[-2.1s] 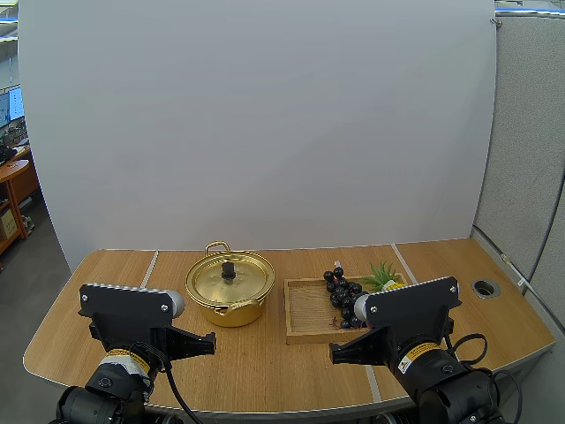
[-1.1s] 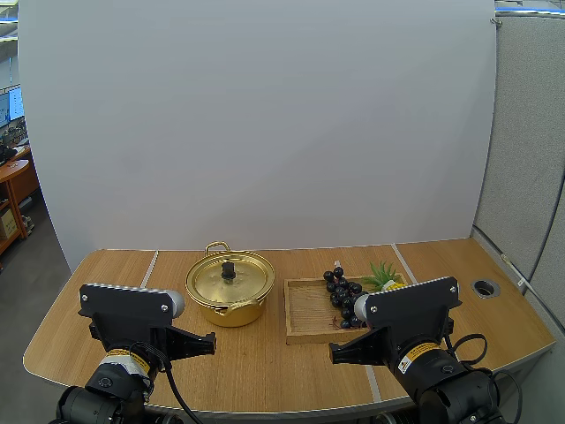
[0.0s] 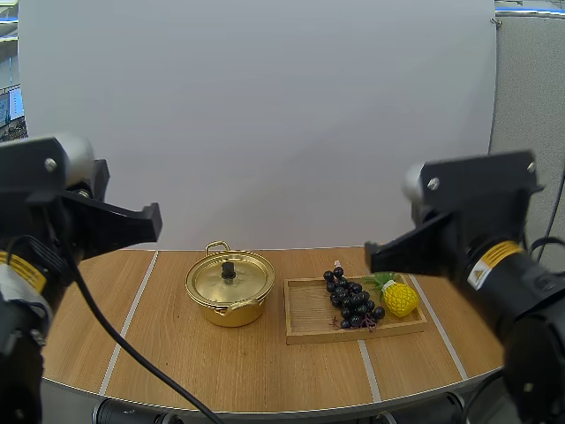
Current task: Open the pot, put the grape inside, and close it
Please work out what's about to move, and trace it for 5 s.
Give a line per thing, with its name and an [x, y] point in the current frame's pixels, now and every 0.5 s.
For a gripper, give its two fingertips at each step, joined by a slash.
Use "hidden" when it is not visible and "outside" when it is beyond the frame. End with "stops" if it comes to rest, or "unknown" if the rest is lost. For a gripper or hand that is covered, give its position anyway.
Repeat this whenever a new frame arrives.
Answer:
left gripper: [95, 163]/[103, 163] [124, 171]/[132, 171] [153, 179]/[160, 179] [174, 208]/[181, 202] [185, 231]/[200, 199] [187, 236]/[204, 198] [188, 237]/[206, 200] [195, 245]/[217, 211] [207, 254]/[230, 233] [214, 265]/[237, 254] [222, 274]/[245, 263]
right gripper: [421, 200]/[428, 199] [412, 211]/[419, 210] [403, 223]/[410, 222] [391, 242]/[408, 240] [374, 252]/[438, 245] [369, 254]/[445, 246] stops

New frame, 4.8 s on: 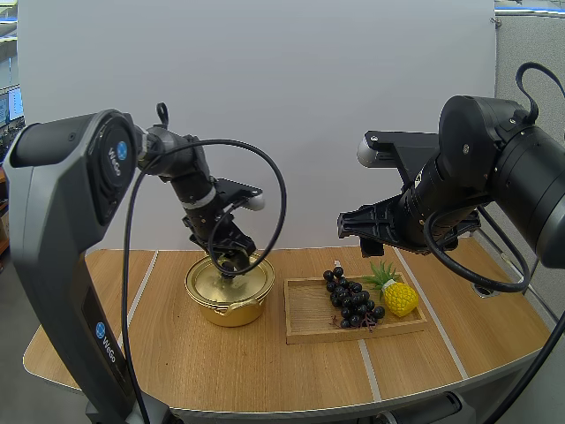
gold pot lid with black knob: [230, 278] [230, 278] [229, 278] [224, 255] [205, 147] [186, 39] [172, 8] [166, 2] stops
left gripper: [220, 273]/[243, 261] [224, 275]/[245, 265] [224, 274]/[239, 267] [221, 250]/[230, 245] [200, 143]/[211, 138] [179, 36]/[191, 32] outside outside outside outside outside
right gripper: [371, 254]/[447, 246] [371, 254]/[447, 246] [371, 254]/[447, 246] [371, 254]/[447, 246] [371, 254]/[447, 246] [371, 254]/[447, 246] [354, 257]/[412, 250] [341, 269]/[388, 263] [335, 287]/[377, 280] [334, 297]/[371, 290] [337, 301]/[367, 296]

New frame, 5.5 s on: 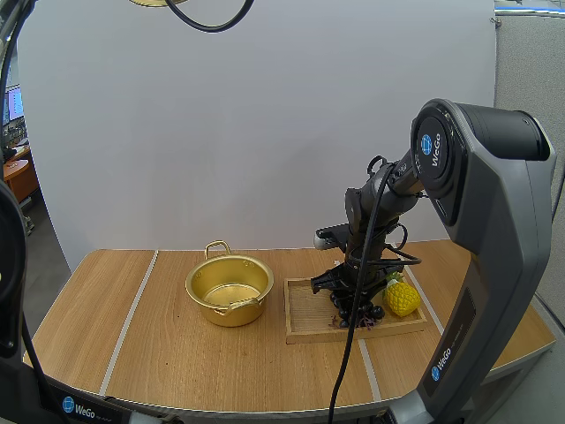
bunch of dark grapes: [354, 303] [355, 276] [356, 248] [290, 207] [235, 242] [231, 266] [229, 274] [227, 283] [225, 291] stops
right gripper: [340, 306]/[364, 301] [341, 275]/[365, 271] [343, 245]/[367, 240] [279, 200]/[304, 195] [222, 235]/[246, 230] [220, 261]/[243, 255] [217, 269]/[243, 263] [213, 277]/[244, 270] [210, 285]/[245, 277] [213, 247]/[253, 236] [242, 221]/[279, 212]

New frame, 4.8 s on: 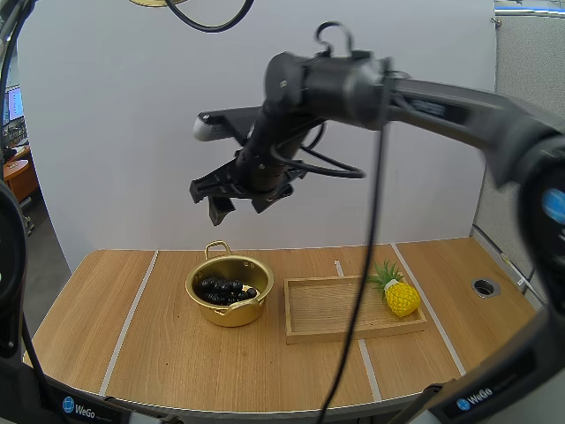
gold pot lid with black knob: [163, 2] [163, 2] [163, 2] [163, 2] [166, 8] [179, 40] [192, 72] [216, 169] [223, 238] [224, 261] [227, 273]
left gripper: outside outside outside outside outside outside [187, 67]/[200, 61] [213, 163]/[224, 158] [220, 232]/[230, 227] [221, 256]/[230, 251] [224, 269]/[233, 263]
right gripper: [215, 223]/[259, 211] [282, 218]/[311, 214] [312, 210]/[341, 210] [341, 202]/[371, 206] [364, 195]/[395, 203] stops

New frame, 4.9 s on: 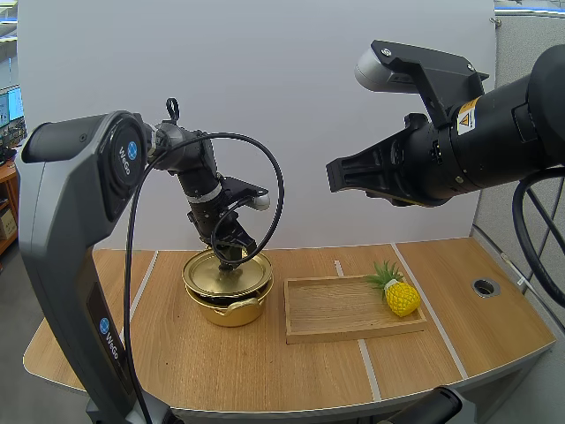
left gripper: [224, 268]/[233, 262] [225, 273]/[235, 267] [220, 271]/[244, 264] [214, 203]/[239, 179] [153, 146]/[187, 108] [97, 116]/[140, 71] [40, 110]/[110, 88] [13, 156]/[108, 151] [38, 190]/[117, 187] [89, 218]/[146, 222] [115, 254]/[163, 259]
right gripper: [368, 194]/[399, 202] [368, 194]/[399, 202] [368, 194]/[399, 202] [368, 194]/[399, 202] [368, 194]/[399, 202] [367, 194]/[399, 203] [388, 181]/[428, 191] [432, 160]/[490, 169] [424, 174]/[492, 182] [387, 239]/[441, 240] [373, 281]/[420, 277]

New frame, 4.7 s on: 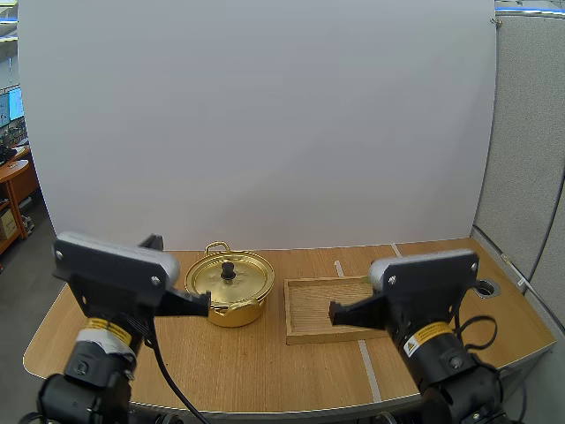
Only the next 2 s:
left gripper: [108, 232]/[158, 238] [120, 269]/[166, 273] [122, 276]/[168, 280] [124, 283]/[169, 287] [126, 290]/[171, 293]
right gripper: [375, 270]/[424, 267] [372, 288]/[418, 284] [371, 293]/[417, 290] [370, 299]/[416, 295] [370, 304]/[415, 300]

